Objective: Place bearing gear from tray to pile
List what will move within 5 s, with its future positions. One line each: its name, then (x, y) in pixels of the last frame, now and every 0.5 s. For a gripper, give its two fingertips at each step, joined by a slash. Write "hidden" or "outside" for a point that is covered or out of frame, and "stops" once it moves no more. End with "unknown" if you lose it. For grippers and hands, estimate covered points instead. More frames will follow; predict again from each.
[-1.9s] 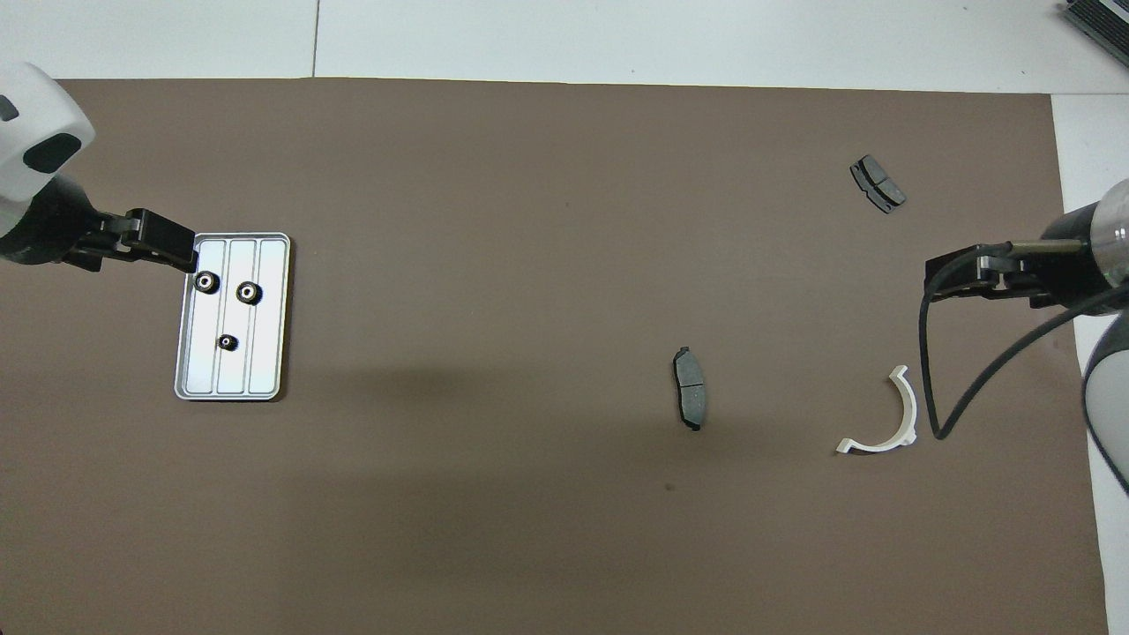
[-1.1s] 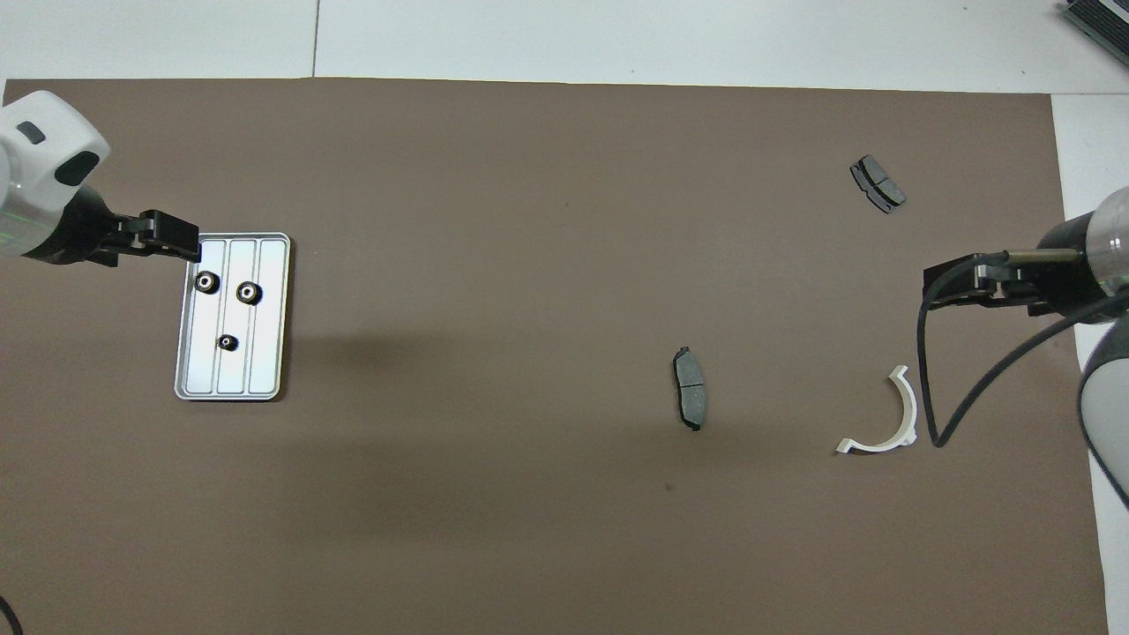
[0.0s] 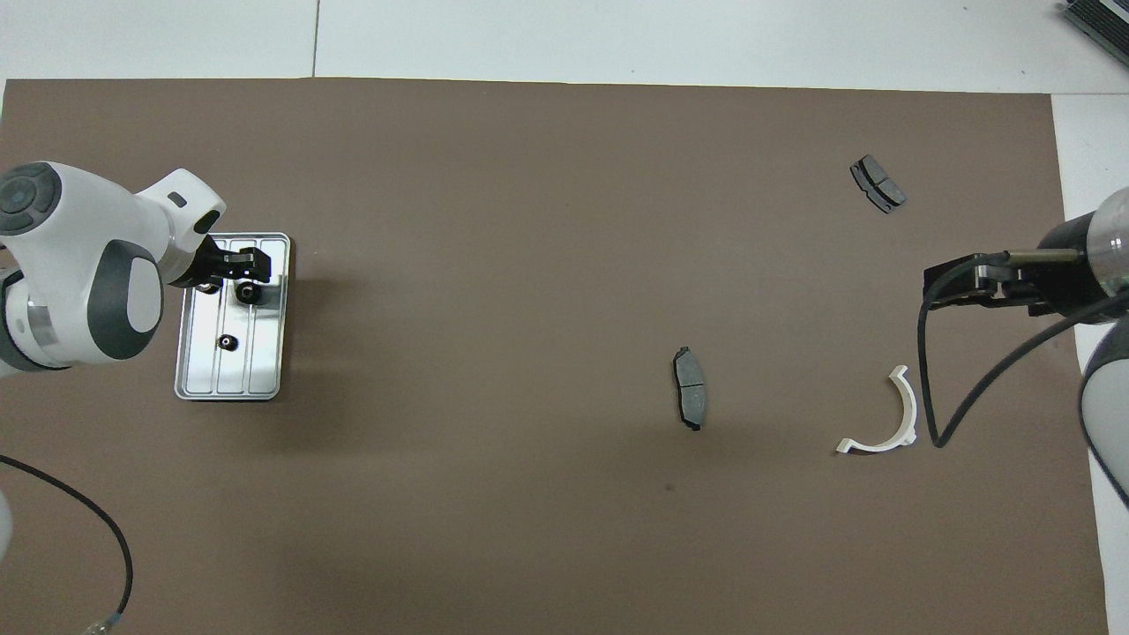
black bearing gear with silver hub: (249, 293) (249, 293) (250, 282) (375, 234) (505, 309) (542, 345) (529, 347) (529, 347) hidden hidden hidden
robot's left gripper: (262, 272)/(218, 276) (264, 287)/(230, 290) (258, 279)/(236, 281) (387, 236)/(364, 240) (534, 317)/(511, 321) (544, 341)/(517, 345) (469, 269)/(408, 286) (312, 265)/(248, 272) (269, 300)/(209, 303) (252, 321)/(204, 323) (245, 334)/(210, 336)
robot's right gripper: (1031, 303)/(932, 297) (1030, 303)/(932, 297) (1030, 303)/(932, 297) (1033, 303)/(934, 297) (1042, 307)/(944, 299) (991, 312)/(900, 306) (830, 299)/(748, 302) (652, 314)/(580, 316) (570, 328)/(507, 332) (563, 326)/(504, 330) (555, 339)/(512, 341)

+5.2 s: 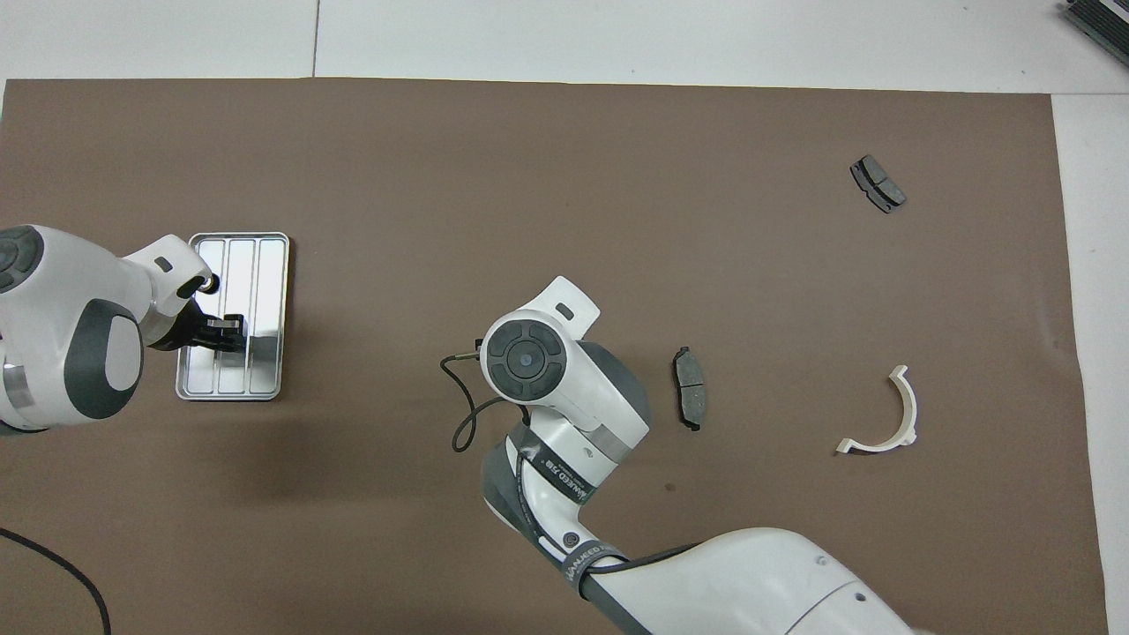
small black bearing gear: (228, 342) (231, 337) (356, 313) (492, 344) (511, 369) (497, 372) (497, 372) (497, 372) hidden hidden hidden
black bearing gear with silver hub: (206, 282) (206, 282) hidden (206, 282) (206, 282) hidden hidden (207, 282) (213, 280) (221, 273) (287, 256)
robot's left gripper: (239, 337)/(212, 339) (234, 334)/(218, 335) (361, 299)/(344, 301) (494, 354)/(478, 357) (510, 348)/(455, 360) (363, 271)/(307, 284) (225, 262)/(171, 276) (224, 258)/(175, 271) (229, 260)/(186, 272) (221, 260)/(200, 266) (297, 231)/(276, 236)
robot's right gripper: (547, 341)/(516, 343) (568, 317)/(544, 317) (714, 288)/(690, 285) (824, 287)/(801, 288) (897, 289)/(874, 289) (899, 281)/(859, 282) (818, 279)/(753, 279) (658, 328)/(592, 321) (573, 345)/(508, 340) (529, 367)/(480, 368) (517, 366)/(487, 366)

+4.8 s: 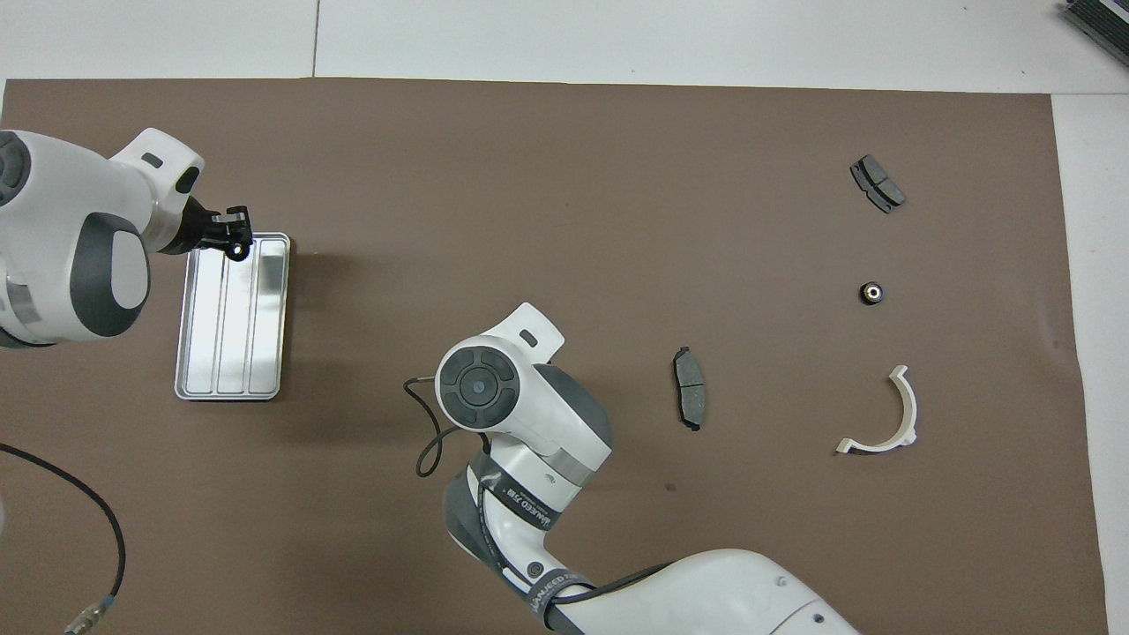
black bearing gear with silver hub: (236, 250) (395, 266) (427, 289) hidden (466, 330) (466, 330) (466, 330) (466, 330) hidden hidden hidden
robot's left gripper: (246, 234)/(224, 238) (402, 252)/(381, 259) (434, 274)/(413, 279) (484, 320)/(454, 324) (445, 269)/(386, 282) (278, 242)/(209, 253) (195, 262)/(111, 270) (206, 276)/(111, 283) (206, 274)/(111, 281) (203, 274)/(108, 281) (192, 273)/(96, 282)
robot's right gripper: (518, 366)/(485, 366) (514, 365)/(499, 365) (603, 343)/(586, 342) (741, 356)/(725, 357) (796, 363)/(774, 365) (807, 339)/(743, 342) (681, 331)/(616, 328) (574, 321)/(510, 314) (532, 322)/(470, 317) (506, 338)/(448, 339) (493, 329)/(462, 330)

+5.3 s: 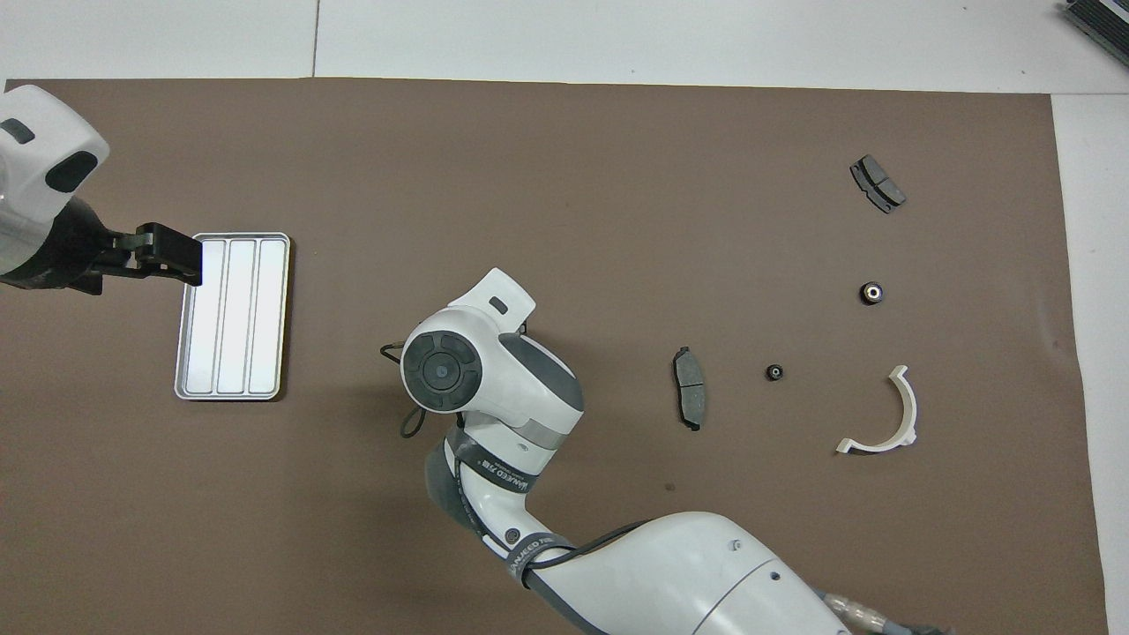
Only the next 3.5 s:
robot's right gripper: (493, 318)/(470, 319) (552, 285)/(529, 284) (708, 298)/(684, 298) (807, 283)/(783, 284) (837, 275)/(786, 277) (918, 267)/(842, 262) (1039, 278)/(943, 261) (1078, 281)/(976, 275)

